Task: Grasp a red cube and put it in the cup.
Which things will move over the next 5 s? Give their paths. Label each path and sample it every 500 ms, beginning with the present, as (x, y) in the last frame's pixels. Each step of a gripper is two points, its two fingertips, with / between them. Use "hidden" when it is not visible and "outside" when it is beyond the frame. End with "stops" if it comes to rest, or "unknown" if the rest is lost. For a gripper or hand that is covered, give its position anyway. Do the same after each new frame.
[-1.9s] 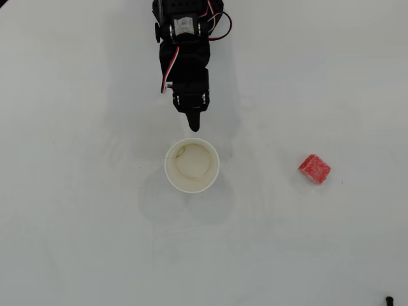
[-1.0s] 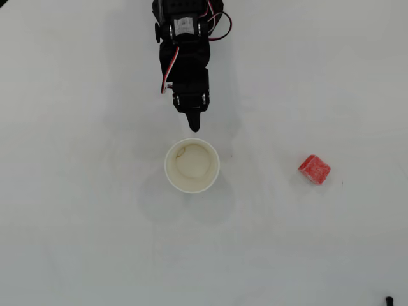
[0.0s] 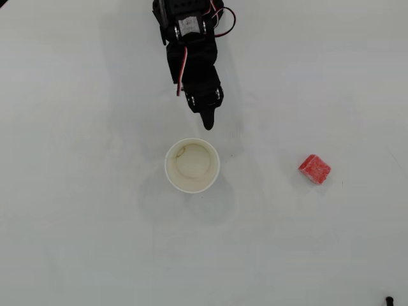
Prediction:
black gripper: (208, 128)/(209, 129) (216, 126)/(222, 126) (248, 113)/(254, 111) (262, 103)/(267, 100) (268, 104)/(274, 99) (276, 119)/(282, 115) (283, 141)/(290, 138) (283, 141)/(290, 137) (284, 156)/(305, 146) (282, 163)/(315, 150) (284, 169)/(321, 156)

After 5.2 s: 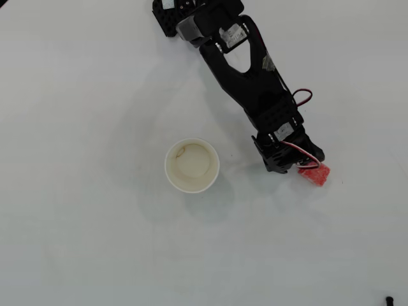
red cube: (314, 171) (314, 172) (308, 180) (303, 187) (298, 195) (295, 196) (283, 207) (283, 207) (282, 208) (274, 215) (264, 226)
black gripper: (286, 172)/(323, 159) (283, 176)/(324, 160) (278, 184)/(321, 169) (273, 192)/(317, 179) (268, 200)/(313, 188) (267, 201)/(311, 189) (266, 203)/(294, 197) (261, 213)/(306, 201) (254, 218)/(302, 205) (254, 218)/(290, 210) (252, 220)/(274, 216)

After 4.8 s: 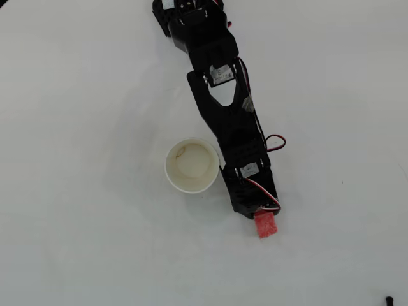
red cube: (265, 224) (261, 228) (259, 224) (259, 202) (259, 194) (246, 180) (223, 181) (208, 172) (193, 163) stops
black gripper: (254, 219)/(275, 214) (249, 222)/(272, 219) (247, 219)/(270, 215) (246, 196)/(270, 192) (246, 189)/(272, 185) (232, 175)/(259, 171) (210, 175)/(237, 175) (198, 171)/(232, 171) (186, 166)/(227, 168) (171, 165)/(179, 166) (168, 149)/(175, 150)

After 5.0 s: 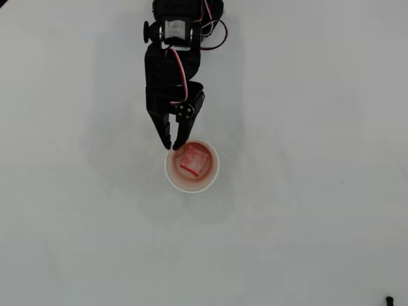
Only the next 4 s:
black gripper: (168, 149)/(175, 150) (166, 144)/(171, 146) (173, 141)/(177, 142) (193, 138)/(195, 140) (203, 132)/(204, 134) (199, 121)/(201, 122) (197, 117)/(198, 118) (198, 124)/(199, 126) (200, 131)/(200, 133)

